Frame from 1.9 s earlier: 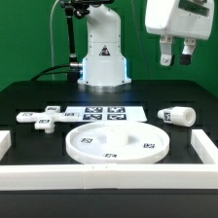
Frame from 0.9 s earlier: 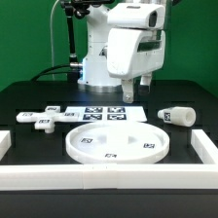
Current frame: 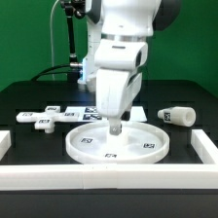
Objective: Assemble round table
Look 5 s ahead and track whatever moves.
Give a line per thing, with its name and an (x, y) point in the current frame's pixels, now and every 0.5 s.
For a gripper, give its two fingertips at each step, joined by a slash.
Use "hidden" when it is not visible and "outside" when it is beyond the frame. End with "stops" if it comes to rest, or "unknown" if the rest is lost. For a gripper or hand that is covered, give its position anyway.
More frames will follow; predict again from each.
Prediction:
white round tabletop: (118, 143) (118, 143) (118, 143) (117, 143) (120, 145) (134, 147) (143, 149) stops
gripper: (118, 128)/(125, 117) (111, 138)/(119, 125) (113, 145)/(121, 131) (112, 149)/(119, 136) (113, 146)/(118, 138) (128, 150)/(132, 141) (140, 152)/(144, 142) (138, 152)/(145, 140) (146, 114)/(160, 107) (180, 102)/(195, 98) (185, 101)/(204, 97)

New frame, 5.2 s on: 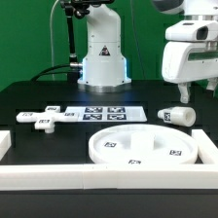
white cylindrical table leg: (178, 116) (178, 116) (178, 116) (178, 116) (178, 116) (178, 116) (178, 116) (176, 112) (173, 107) (169, 98) (166, 90)
gripper: (190, 101)/(208, 97) (182, 100)/(202, 97) (172, 98)/(193, 97) (165, 101)/(186, 99) (174, 103)/(194, 101) (177, 106)/(197, 105) (174, 116)/(194, 114) (172, 122)/(192, 119) (175, 121)/(188, 120) (170, 105)/(183, 101) (166, 93)/(179, 89)

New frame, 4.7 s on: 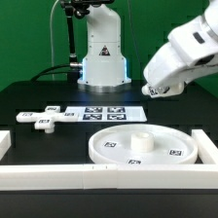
white cylindrical table leg: (164, 89) (167, 91) (167, 82) (162, 85) (155, 90) (151, 97) (149, 104) (147, 109) (145, 114) stops
gripper: (165, 93)/(178, 88) (167, 95)/(181, 91) (165, 78)/(182, 75) (157, 80)/(177, 76) (151, 83)/(171, 81) (140, 84)/(162, 84) (138, 94)/(159, 93) (137, 100)/(159, 99) (136, 105)/(158, 104) (136, 106)/(157, 106) (135, 106)/(157, 106)

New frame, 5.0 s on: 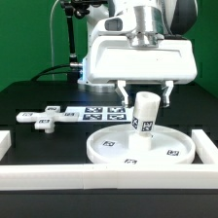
white round tabletop: (141, 147) (141, 147) (141, 147) (141, 147) (141, 147) (141, 147) (141, 147) (141, 147) (142, 146) (143, 146) (144, 151)
gripper: (135, 106)/(157, 106) (128, 102)/(162, 102) (129, 87)/(165, 87) (132, 93)/(166, 91) (135, 97)/(169, 91) (133, 100)/(167, 93) (130, 102)/(164, 97) (136, 105)/(157, 102) (136, 105)/(158, 102) (132, 105)/(155, 104) (141, 102)/(159, 103)

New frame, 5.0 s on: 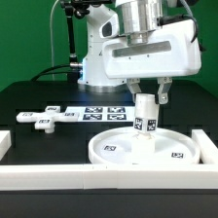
white cylindrical table leg: (146, 116) (147, 117) (151, 116) (154, 116) (154, 116) (155, 116) (155, 117) (155, 118) stops
gripper: (141, 102)/(159, 103) (147, 102)/(158, 103) (153, 101)/(159, 103) (153, 101)/(167, 103) (148, 103)/(173, 102) (151, 101)/(187, 98) (147, 103)/(183, 98) (148, 104)/(176, 98) (152, 105)/(170, 98) (162, 112)/(164, 105) (157, 112)/(158, 107)

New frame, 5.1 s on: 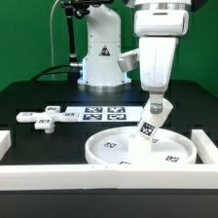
white round tabletop: (141, 150) (127, 150) (120, 149) (119, 149) (121, 149) (125, 150) stops
white cylindrical table leg: (154, 119) (139, 119) (123, 117) (116, 118) (119, 118) (123, 119) stops
gripper: (157, 112)/(158, 107) (137, 111)/(141, 106) (127, 110)/(133, 104) (103, 113)/(112, 105) (104, 112)/(120, 104) (108, 111)/(130, 106) (110, 110)/(132, 107) (117, 109)/(135, 110) (113, 108)/(142, 110) (110, 110)/(146, 108) (107, 113)/(140, 104)

